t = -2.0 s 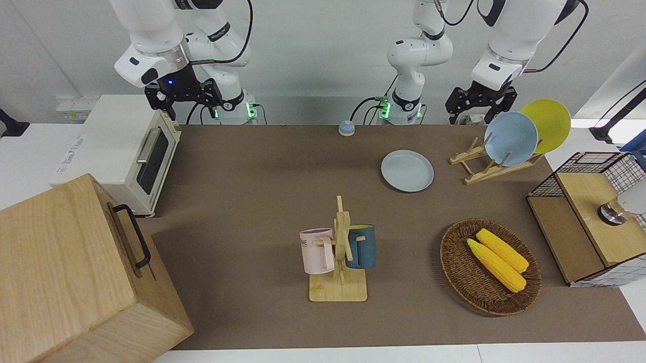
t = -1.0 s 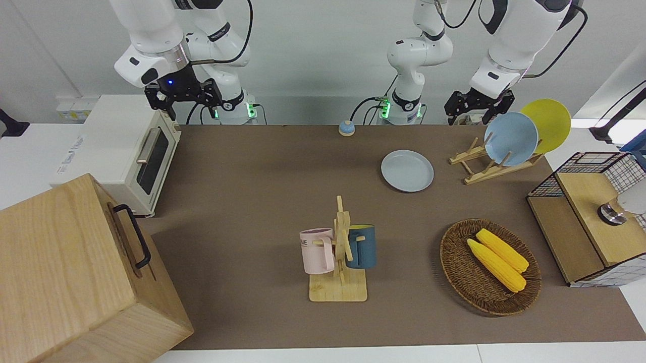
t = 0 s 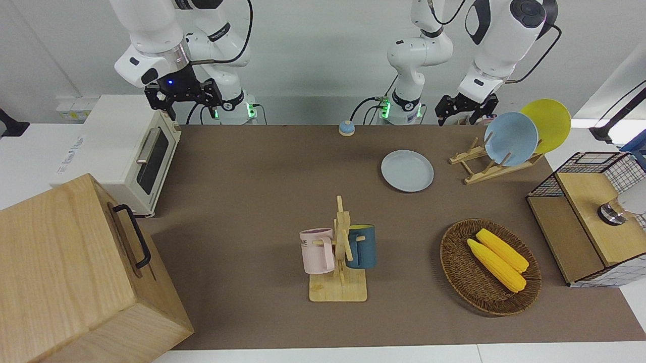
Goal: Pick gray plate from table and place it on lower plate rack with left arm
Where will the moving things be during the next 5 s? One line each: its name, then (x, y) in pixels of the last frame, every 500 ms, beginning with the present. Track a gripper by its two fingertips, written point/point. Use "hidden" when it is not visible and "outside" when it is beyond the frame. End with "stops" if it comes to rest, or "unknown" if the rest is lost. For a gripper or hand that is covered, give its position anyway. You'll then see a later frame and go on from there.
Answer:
gray plate: (407, 170) (407, 170) (407, 170) (407, 170) (407, 170) (407, 170) (407, 171) (407, 171) (408, 170) (412, 166) (419, 145)
right gripper: (440, 125)/(472, 124) (430, 147)/(457, 146) (424, 156)/(450, 155) (422, 160)/(445, 159) (420, 165)/(440, 164) (418, 168)/(435, 167) (421, 167)/(433, 168) (424, 166)/(431, 168) (428, 163)/(432, 166) (434, 157)/(438, 161) (444, 137)/(448, 140)

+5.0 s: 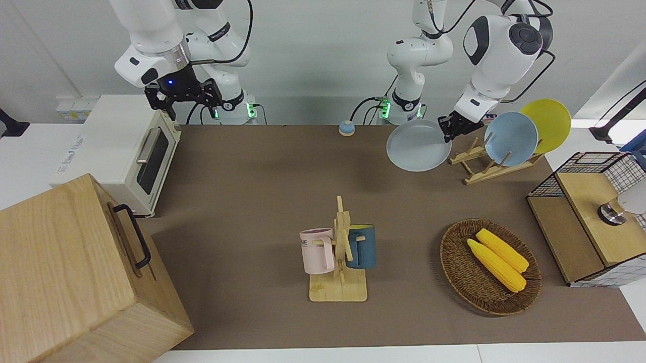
gray plate: (419, 145) (422, 144) (445, 139) (471, 135) (488, 134) (490, 141) (486, 147) (483, 150) stops
right gripper: (444, 137)/(448, 140) (447, 135)/(451, 138) (470, 128)/(474, 131) (494, 119)/(499, 121) (507, 117)/(512, 118) (506, 122)/(511, 123) (500, 128)/(505, 129) (496, 131)/(502, 132) (494, 133)/(500, 134) (487, 137)/(500, 135) (464, 143)/(501, 132)

